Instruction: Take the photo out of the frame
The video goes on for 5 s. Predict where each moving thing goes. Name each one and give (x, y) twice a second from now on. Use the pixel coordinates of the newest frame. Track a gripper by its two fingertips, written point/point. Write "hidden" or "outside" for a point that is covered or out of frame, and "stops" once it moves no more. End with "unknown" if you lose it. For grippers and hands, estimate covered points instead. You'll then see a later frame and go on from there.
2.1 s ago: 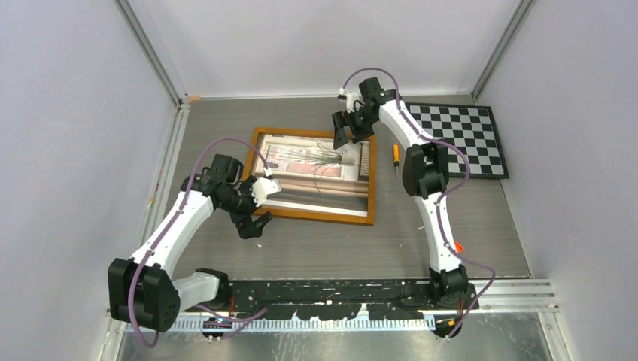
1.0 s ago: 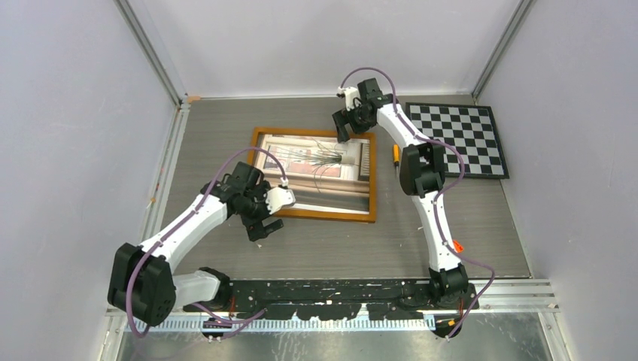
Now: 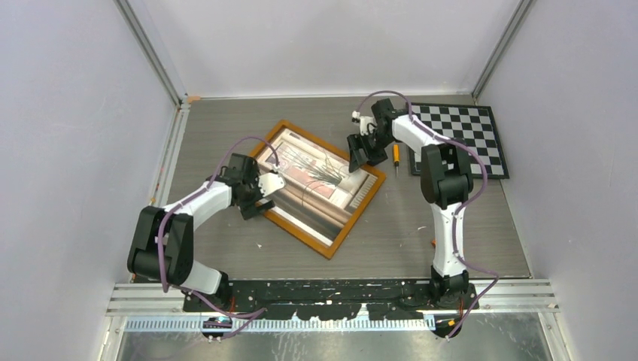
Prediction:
wooden picture frame: (307, 184) (307, 184) (310, 184) (311, 184) (311, 184) (309, 185) (304, 185) (299, 182) (295, 179) stops
robot's left gripper: (244, 187)/(255, 212) (240, 163)/(251, 187) (245, 153)/(258, 175) (230, 153)/(246, 174) (292, 216)/(293, 239) (305, 231)/(306, 245) (306, 236)/(306, 240) (298, 238)/(298, 242) (293, 232)/(292, 236) stops
robot's right gripper: (350, 173)/(365, 170) (348, 211)/(364, 208) (343, 225)/(361, 223) (344, 202)/(364, 201) (358, 195)/(379, 197) (361, 187)/(380, 191) (362, 186)/(382, 191) (361, 186)/(381, 191) (362, 192)/(377, 197) (360, 197)/(367, 201) (356, 199)/(359, 202)

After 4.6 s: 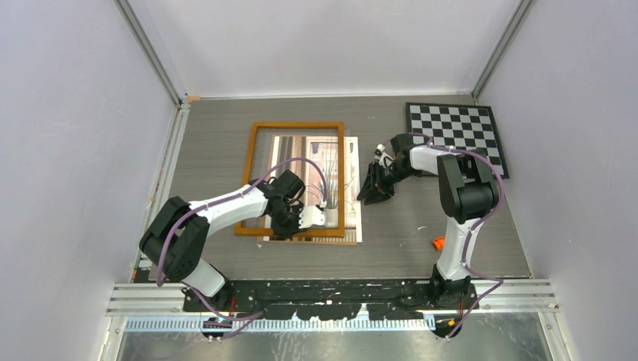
photo of a potted plant: (313, 187) (313, 187) (313, 187) (316, 188) (319, 188) (323, 188) (330, 188) (341, 187) (365, 182) (384, 165) (400, 142)
robot's left gripper: (289, 231)/(289, 235) (289, 231)/(289, 235) (289, 231)/(289, 235) (289, 231)/(289, 235) (289, 230)/(289, 235) (289, 230)/(289, 234) (292, 228)/(291, 232) (291, 221)/(290, 240) (278, 184)/(290, 207) (234, 169)/(256, 173) (248, 178)/(265, 178)
robot's right gripper: (358, 199)/(364, 203) (356, 199)/(358, 201) (356, 196)/(357, 197) (355, 198)/(355, 198) (361, 196)/(361, 196) (357, 196)/(360, 199) (363, 193)/(363, 193) (373, 188)/(373, 188) (397, 179)/(397, 179) (406, 167)/(406, 167) (417, 147)/(417, 147)

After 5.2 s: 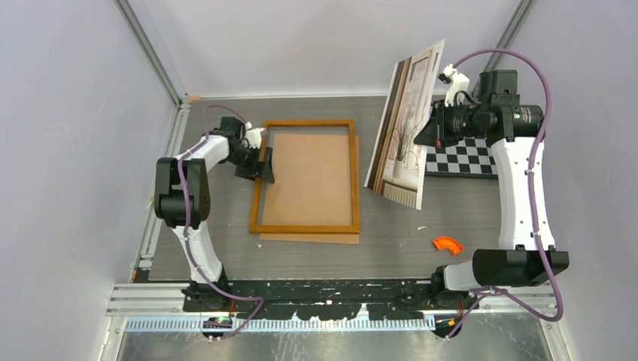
photo of a potted plant: (405, 130) (359, 145) (334, 134) (334, 161) (327, 179) (317, 177) (308, 174) stops
robot's left gripper: (257, 179)/(274, 181) (253, 168)/(272, 163) (265, 176)/(278, 161) (260, 175)/(275, 162) (254, 177)/(271, 166) (249, 180)/(267, 169) (248, 178)/(266, 168) (247, 176)/(266, 166) (246, 175)/(265, 165) (226, 156)/(249, 151) (206, 110)/(232, 111)
robot's right gripper: (416, 140)/(416, 140) (380, 134)/(380, 134) (360, 137)/(360, 137) (372, 186)/(372, 186) (364, 182)/(364, 182) (351, 179)/(351, 179) (344, 175)/(344, 175) (339, 176)/(339, 176) (336, 178)/(347, 181) (350, 164)/(373, 166) (400, 130)/(421, 136)

